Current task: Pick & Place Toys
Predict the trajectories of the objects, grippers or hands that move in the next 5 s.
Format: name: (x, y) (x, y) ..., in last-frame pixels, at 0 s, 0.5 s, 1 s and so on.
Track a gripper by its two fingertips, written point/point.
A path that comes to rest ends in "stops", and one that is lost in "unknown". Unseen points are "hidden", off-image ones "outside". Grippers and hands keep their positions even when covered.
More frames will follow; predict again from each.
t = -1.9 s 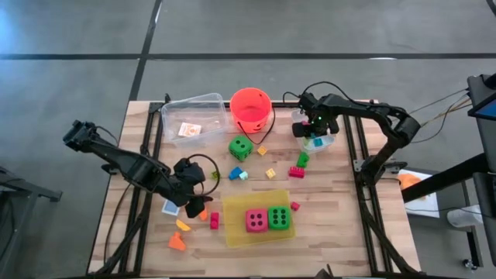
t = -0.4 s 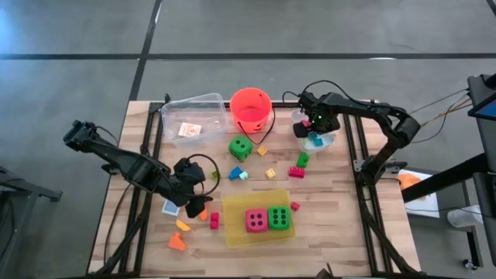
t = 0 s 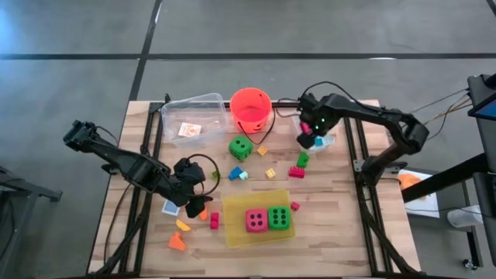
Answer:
long pink toy brick: (296, 172) (296, 172) (296, 172) (296, 172) (296, 172) (296, 172) (297, 171) hidden hidden hidden (308, 126)
robot's left gripper: (206, 180)/(212, 197) (206, 179)/(212, 197) (206, 179)/(212, 197) (206, 180)/(212, 197) (208, 178)/(215, 195) (217, 175)/(223, 194) stops
robot's right gripper: (307, 145)/(317, 136) (305, 167)/(309, 152) (294, 175)/(293, 159) (293, 176)/(293, 160) (292, 178)/(291, 162) (294, 179)/(294, 164) (295, 177)/(295, 170) (296, 176)/(296, 170) (290, 174)/(290, 167) (293, 144)/(295, 137) (303, 125)/(309, 122)

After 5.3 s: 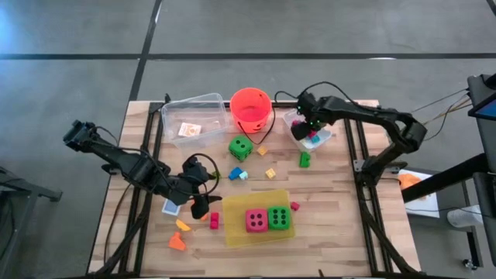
long pink toy brick: (310, 131) (311, 139) (311, 139) (308, 142) hidden hidden hidden hidden (307, 142) stops
robot's left gripper: (216, 178)/(221, 197) (216, 178)/(221, 197) (216, 178)/(221, 197) (216, 178)/(221, 197) (216, 178)/(221, 197) (216, 178)/(221, 197) (216, 178)/(222, 197) (223, 179)/(226, 200) (224, 176)/(227, 197) (212, 175)/(211, 196) (207, 178)/(203, 198)
robot's right gripper: (305, 131)/(310, 128) (306, 138)/(311, 135) (306, 139)/(311, 135) (303, 141)/(314, 134) (304, 142)/(317, 134) (305, 137)/(321, 131) (304, 154)/(320, 149) (298, 165)/(313, 163) (300, 163)/(315, 161) stops

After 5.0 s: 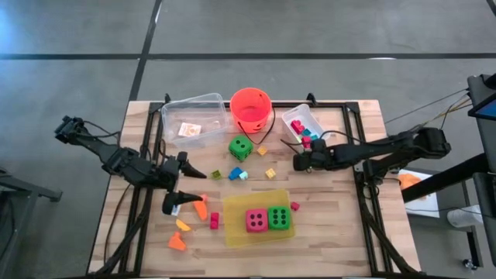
robot's right gripper: (298, 161)/(313, 160) (296, 162)/(310, 161) (300, 164)/(307, 163) (289, 173)/(295, 171) (300, 146)/(307, 143) (308, 131)/(315, 128) (303, 136)/(310, 134) (306, 140)/(313, 138) (305, 141)/(311, 139) stops

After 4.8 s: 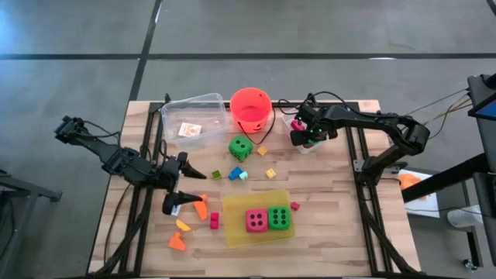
robot's left gripper: (207, 179)/(202, 199) (207, 179)/(202, 199) (207, 179)/(202, 199) (207, 179)/(203, 198) (207, 179)/(203, 197) (201, 187)/(206, 193) (169, 194)/(185, 200) (165, 196)/(181, 203) (164, 197)/(180, 203) (169, 200)/(184, 207) (170, 202)/(182, 207)
robot's right gripper: (303, 142)/(311, 141) (300, 143)/(314, 140) (300, 140)/(315, 136) (308, 138)/(324, 131) (292, 166)/(303, 154) (271, 188)/(277, 172) (272, 190)/(277, 174) stops

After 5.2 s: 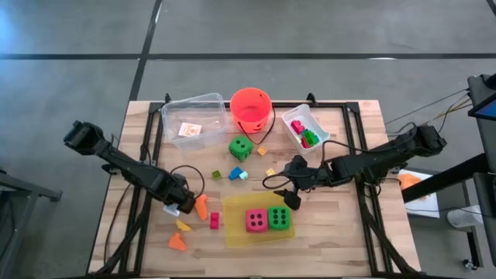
blue card deck: (173, 207) (173, 208) (174, 208) (175, 207) (181, 189) (187, 165) (192, 141) (198, 116) (197, 120) (197, 124) (196, 128)
robot's left gripper: (170, 203)/(182, 209) (169, 203)/(182, 209) (171, 204)/(183, 209) (174, 202)/(186, 208) (177, 183)/(190, 189) (185, 148)/(198, 151) (192, 124)/(205, 126) (191, 116)/(204, 116) (188, 122)/(201, 123) (190, 129)/(202, 129) (190, 132)/(202, 132)

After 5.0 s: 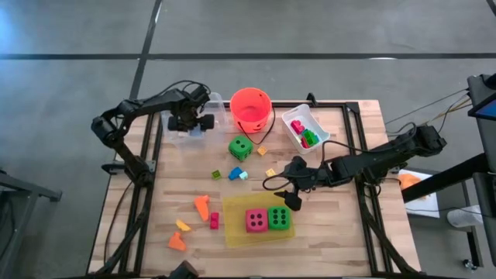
robot's left gripper: (190, 132)/(202, 132) (188, 135)/(201, 134) (189, 134)/(202, 133) (189, 133)/(203, 132) (188, 133)/(205, 132) (188, 133)/(205, 133) (187, 133)/(203, 135) (187, 128)/(203, 132) (184, 129)/(199, 136) (183, 158)/(197, 170) (184, 181)/(200, 193)

